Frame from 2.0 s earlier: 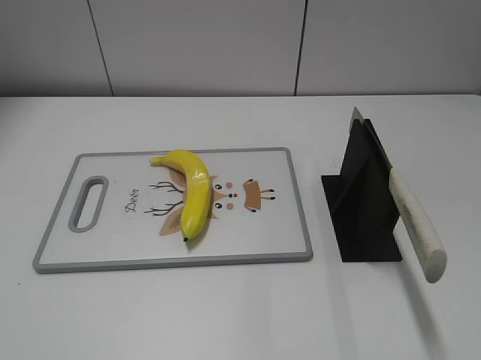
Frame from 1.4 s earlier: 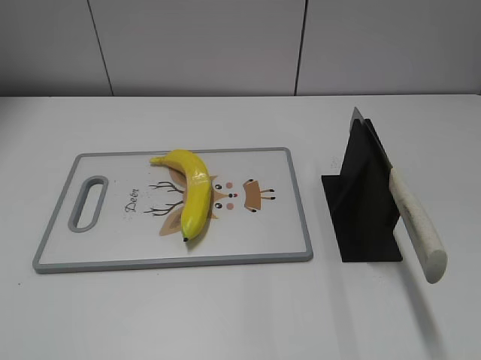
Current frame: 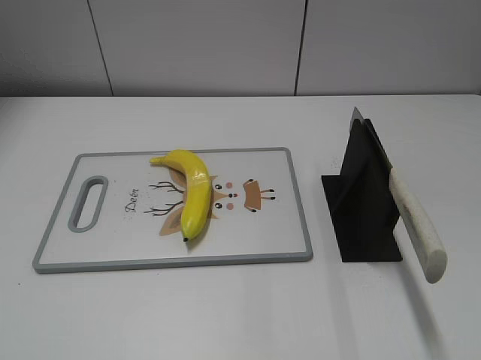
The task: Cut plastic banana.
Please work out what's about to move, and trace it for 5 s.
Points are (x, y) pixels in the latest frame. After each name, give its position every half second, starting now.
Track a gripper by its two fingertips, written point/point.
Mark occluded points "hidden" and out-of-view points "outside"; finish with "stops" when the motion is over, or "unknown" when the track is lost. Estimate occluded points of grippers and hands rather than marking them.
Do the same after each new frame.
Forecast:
robot's right gripper: outside outside outside outside outside outside outside outside (423, 149)/(479, 143) (395, 209)/(443, 208) (380, 223)/(426, 225)

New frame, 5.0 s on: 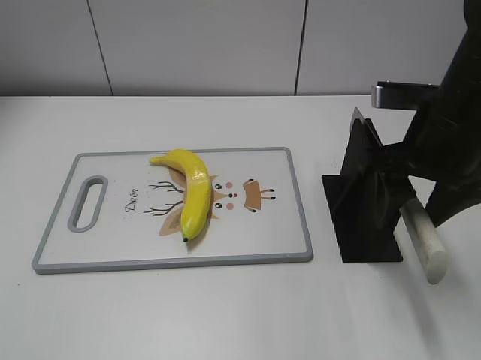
knife with white handle: (399, 193) (399, 193) (401, 195) (413, 179) (416, 129) (392, 56) (322, 51) (266, 80) (234, 97) (221, 105) (219, 109)
robot's left gripper: outside outside outside outside outside outside outside outside (12, 26)/(20, 85) (125, 69)/(124, 117) (129, 112)/(129, 123)
robot's right gripper: (380, 223)/(426, 225) (383, 238)/(426, 239) (398, 245)/(414, 245) (405, 223)/(422, 224) (420, 152)/(437, 154) (421, 87)/(435, 83) (366, 75)/(372, 65) (321, 97)/(322, 87) (291, 112)/(289, 102) (283, 109)/(280, 100) (276, 122)/(274, 113)

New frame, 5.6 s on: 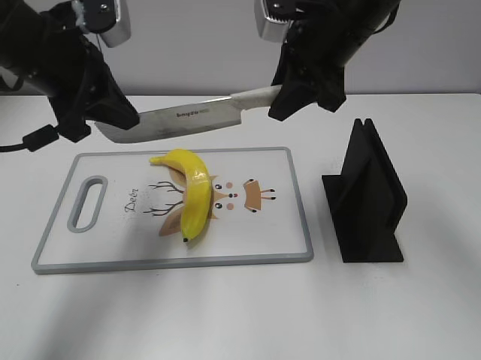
knife with white handle: (217, 112) (226, 147) (232, 161) (228, 121) (229, 114) (245, 115) (294, 87) (343, 59) (380, 80) (408, 127) (413, 124)
robot's left gripper: (134, 124)/(134, 124) (159, 177)/(159, 177) (161, 175)/(161, 176) (147, 121)/(147, 121) (145, 108)/(145, 129) (107, 25)/(128, 69) outside outside outside stops
robot's right gripper: (273, 115)/(271, 106) (278, 179)/(276, 172) (280, 179)/(279, 172) (285, 123)/(283, 114) (284, 122)/(282, 113) (288, 119)/(289, 111) (300, 84)/(307, 80) (330, 65)/(343, 64) (401, 108)/(418, 110) (401, 149)/(417, 150) (405, 146)/(421, 147)

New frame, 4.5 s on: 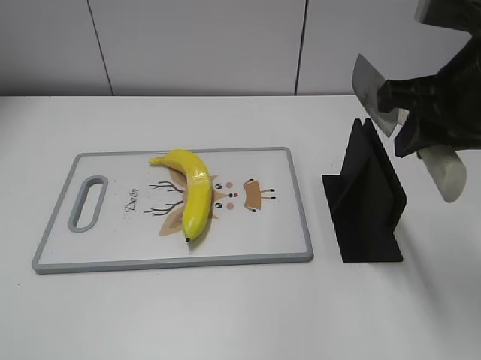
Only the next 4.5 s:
knife with white handle: (408, 128) (412, 124) (400, 138) (397, 150) (394, 163) (392, 175) stops
robot's right gripper: (400, 149)/(416, 151) (405, 146)/(421, 147) (392, 158)/(407, 160) (393, 186)/(408, 186) (370, 187)/(419, 189) (405, 157)/(466, 149) outside outside outside outside

